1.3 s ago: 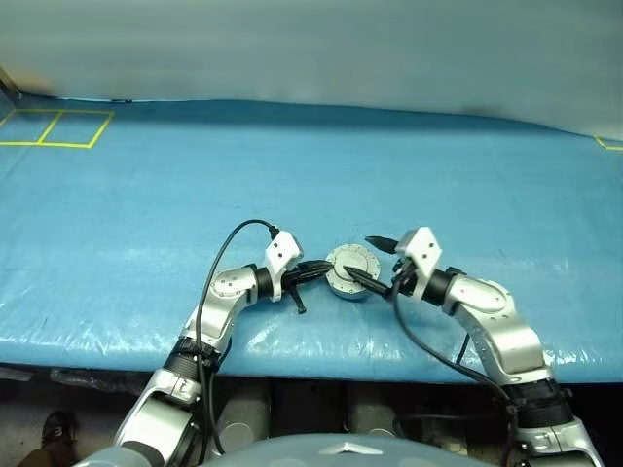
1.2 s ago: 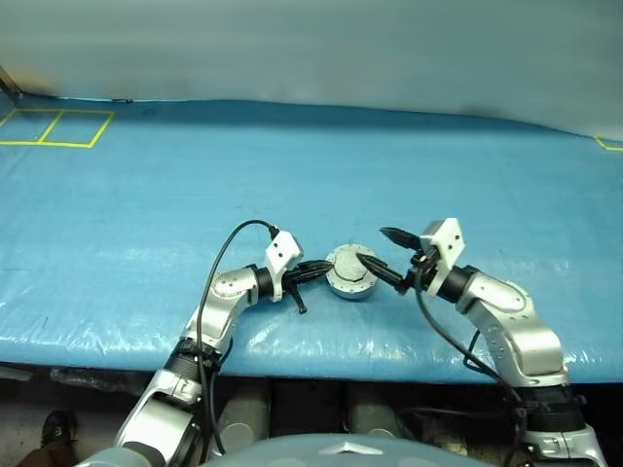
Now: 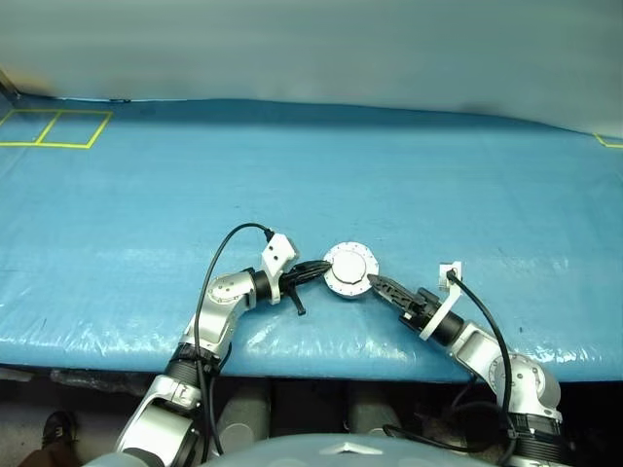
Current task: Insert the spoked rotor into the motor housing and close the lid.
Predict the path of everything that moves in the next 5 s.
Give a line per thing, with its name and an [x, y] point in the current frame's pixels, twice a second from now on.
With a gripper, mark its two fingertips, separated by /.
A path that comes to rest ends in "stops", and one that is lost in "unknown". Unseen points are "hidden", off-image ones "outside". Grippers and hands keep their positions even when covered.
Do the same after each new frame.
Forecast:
round silver motor housing with lid: [350, 270] [344, 267] [339, 255] [335, 236] [328, 226] [321, 216] [311, 213] [309, 218] [275, 222] [200, 214] [180, 217]
left gripper: [332, 264]/[326, 265] [325, 258]/[319, 258] [317, 253]/[308, 249] [322, 246]/[308, 244] [320, 229]/[309, 234] [318, 213]/[309, 223] [325, 197]/[317, 211] [321, 202]/[313, 215] [284, 206]/[280, 218] [202, 195]/[202, 205] [172, 188]/[169, 199]
right gripper: [368, 275]/[373, 282] [362, 270]/[366, 278] [360, 251]/[364, 260] [358, 229]/[361, 237] [353, 218]/[356, 228] [349, 208]/[351, 219] [340, 205]/[344, 215] [346, 199]/[349, 210] [362, 188]/[367, 196] [339, 235]/[356, 232] [336, 241]/[354, 235]

